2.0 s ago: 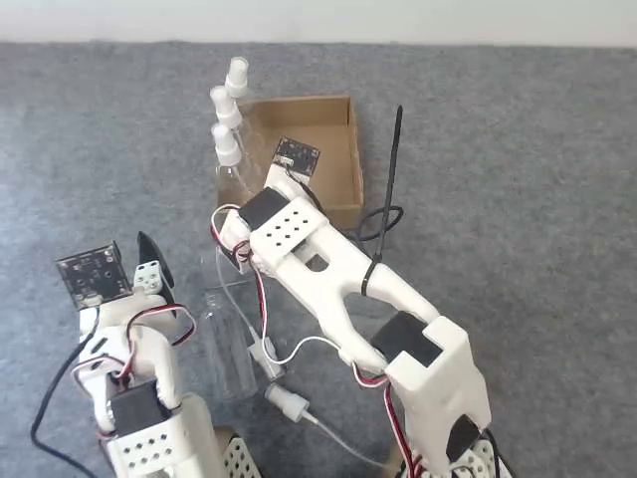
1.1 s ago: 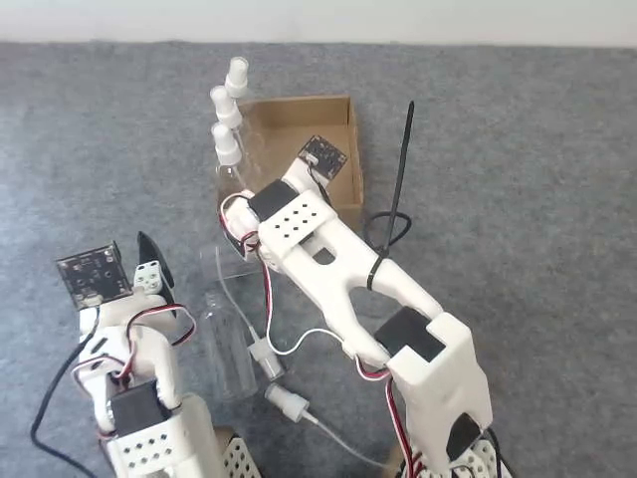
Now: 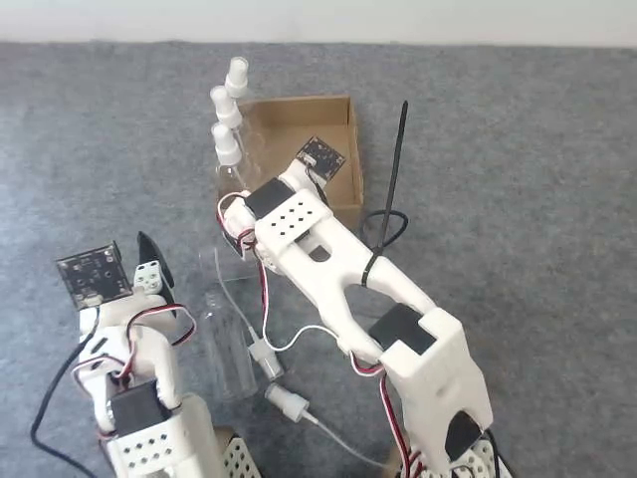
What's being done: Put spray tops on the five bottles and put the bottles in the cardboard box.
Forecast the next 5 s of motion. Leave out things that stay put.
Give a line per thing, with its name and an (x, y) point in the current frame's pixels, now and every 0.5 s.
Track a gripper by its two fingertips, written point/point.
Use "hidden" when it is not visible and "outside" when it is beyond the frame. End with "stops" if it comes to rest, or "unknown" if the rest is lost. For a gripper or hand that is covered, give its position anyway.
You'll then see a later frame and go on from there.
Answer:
clear plastic bottle: (247, 261) (249, 261) (249, 264) (251, 272) (246, 277) (246, 280) (258, 284) (270, 287) (314, 284) (329, 286) (340, 283)
white spray top with tube: (252, 331) (252, 331) (252, 331) (251, 331) (249, 333) (251, 335) (257, 345) (263, 355) (251, 330) stops
clear plastic bottle: (227, 347) (227, 347) (228, 349) (230, 360) (234, 372) (240, 379) stops
right gripper: (263, 277)/(270, 239) (265, 277)/(273, 239) (265, 279)/(272, 242) (268, 285)/(269, 248) (270, 284)/(265, 248) (270, 282)/(264, 252) (263, 275)/(279, 264) (255, 268)/(294, 276) (293, 275)/(331, 269) (306, 289)/(337, 265) (319, 292)/(342, 260)

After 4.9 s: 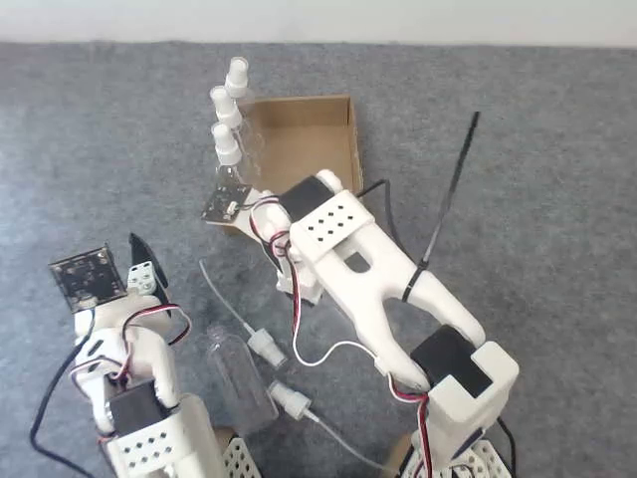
clear plastic bottle: (339, 283) (342, 284) (347, 278) (347, 275) (348, 277) (356, 279) stops
right gripper: (318, 292)/(341, 260) (322, 294)/(343, 261) (325, 287)/(348, 255) (325, 283)/(349, 251) (327, 287)/(348, 254) (335, 291)/(352, 256) (337, 293)/(352, 258) stops

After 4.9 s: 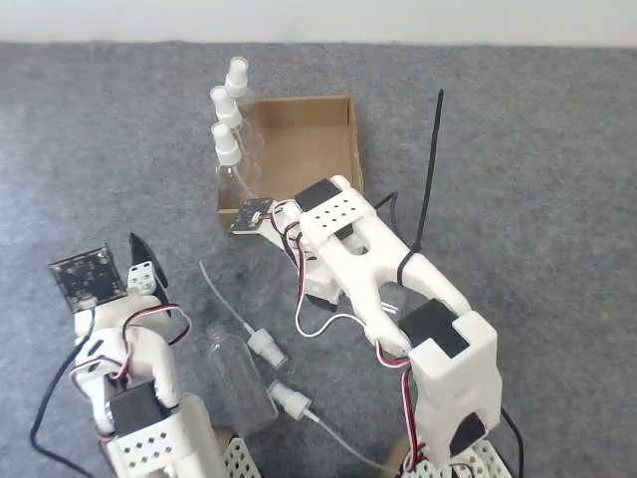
clear plastic bottle: (356, 285) (357, 280) (359, 276) (370, 270) (389, 242) (419, 228) (436, 222) (438, 221) (455, 218) (455, 218) (460, 217)
left gripper: (105, 244)/(131, 233) (105, 244)/(131, 233) (105, 244)/(131, 233) (105, 244)/(131, 233) (106, 243)/(133, 233) (133, 245)/(164, 243) (178, 260)/(206, 267) (194, 271)/(221, 286) (219, 291)/(239, 318) (241, 313)/(252, 345) (246, 315)/(253, 347)
right gripper: (336, 299)/(348, 262) (336, 291)/(355, 256) (337, 285)/(361, 251) (347, 274)/(378, 247) (367, 242)/(403, 225) (398, 223)/(439, 216) (415, 214)/(456, 213) (417, 213)/(459, 212) (433, 210)/(476, 211) (433, 210)/(476, 211) (439, 209)/(481, 211)

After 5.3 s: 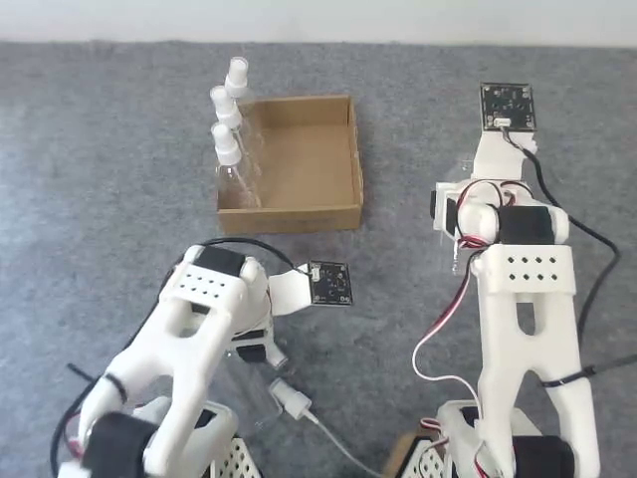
clear plastic bottle: (464, 217) (464, 217) (464, 217) (464, 217) (464, 217) (464, 217) (464, 217) (464, 217) (461, 218) (457, 219) (450, 220)
white spray top with tube: (251, 330) (256, 324) (263, 316) (270, 309) (276, 301) (276, 290) (275, 281) (271, 280) (263, 272) (253, 261) (243, 241)
left gripper: (250, 317)/(254, 349) (262, 321)/(259, 340) (267, 311)/(267, 330) (273, 302)/(276, 320) (278, 293)/(283, 310) (280, 282)/(284, 299) (281, 273)/(284, 290) (280, 271)/(280, 289) (268, 262)/(273, 279) (253, 251)/(266, 266) (238, 229)/(257, 241)
right gripper: (442, 208)/(485, 211) (442, 208)/(485, 211) (442, 208)/(485, 211) (442, 208)/(485, 211) (442, 208)/(485, 211) (442, 208)/(485, 211) (442, 208)/(485, 211) (442, 208)/(485, 211) (439, 209)/(482, 211) (435, 210)/(478, 212) (428, 212)/(471, 212)

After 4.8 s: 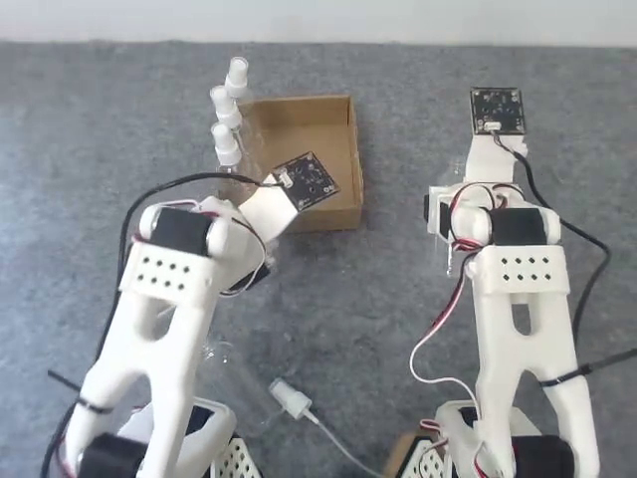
clear plastic bottle: (455, 219) (442, 221) (435, 223) (420, 226) (403, 227) (386, 229) (377, 238) (349, 253) (309, 272) (283, 286) (276, 283)
white spray top with tube: (247, 255) (236, 221) (231, 193) (213, 181) (182, 179) (167, 178) (164, 174) (156, 171) (144, 169) (141, 168) (159, 170)
left gripper: (244, 244)/(261, 258) (228, 206)/(252, 215) (228, 170)/(256, 174) (201, 153)/(235, 153) (161, 156)/(194, 150) (139, 159)/(173, 148) (137, 156)/(171, 143) (127, 155)/(161, 140) (114, 156)/(145, 138) (111, 156)/(142, 137) (130, 156)/(161, 139)
right gripper: (433, 211)/(476, 212) (420, 213)/(463, 212) (414, 216)/(456, 214) (396, 221)/(439, 214) (378, 224)/(421, 213) (360, 229)/(403, 213) (346, 235)/(391, 217) (318, 253)/(361, 229) (279, 279)/(318, 246) (256, 296)/(294, 255) (249, 291)/(282, 249)

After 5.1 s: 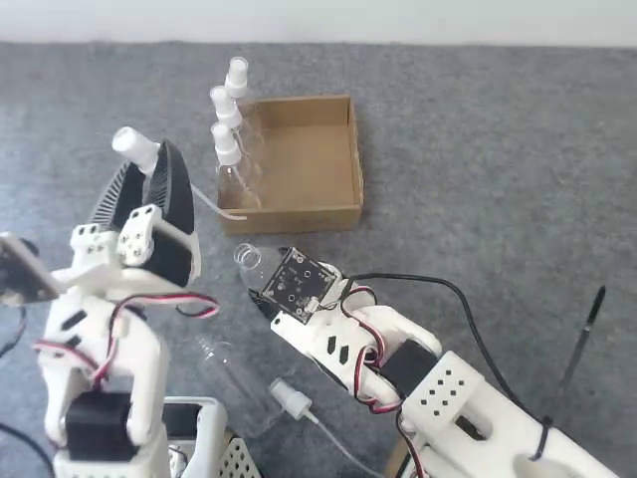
clear plastic bottle: (275, 283) (278, 280) (281, 278) (281, 278) (281, 278) (280, 275) (279, 261) (288, 256) (295, 256) stops
white spray top with tube: (162, 170) (171, 191) (191, 201) (198, 206) (205, 209) (215, 214) (239, 221) (261, 229) (270, 232) (273, 233) (276, 234)
left gripper: (133, 156)/(164, 139) (137, 180)/(176, 166) (156, 185)/(196, 175) (167, 186)/(204, 177) (176, 188)/(212, 180) (188, 192)/(222, 185) (212, 197)/(248, 195) (225, 203)/(280, 207) (205, 203)/(273, 204) (171, 197)/(238, 189) (138, 191)/(204, 173)
right gripper: (248, 290)/(280, 248) (252, 288)/(285, 247) (255, 285)/(288, 245) (255, 285)/(288, 245) (255, 285)/(288, 245) (252, 281)/(284, 241) (250, 274)/(284, 227) (259, 271)/(293, 219) (264, 269)/(299, 218) (265, 265)/(301, 219) (267, 261)/(303, 220)

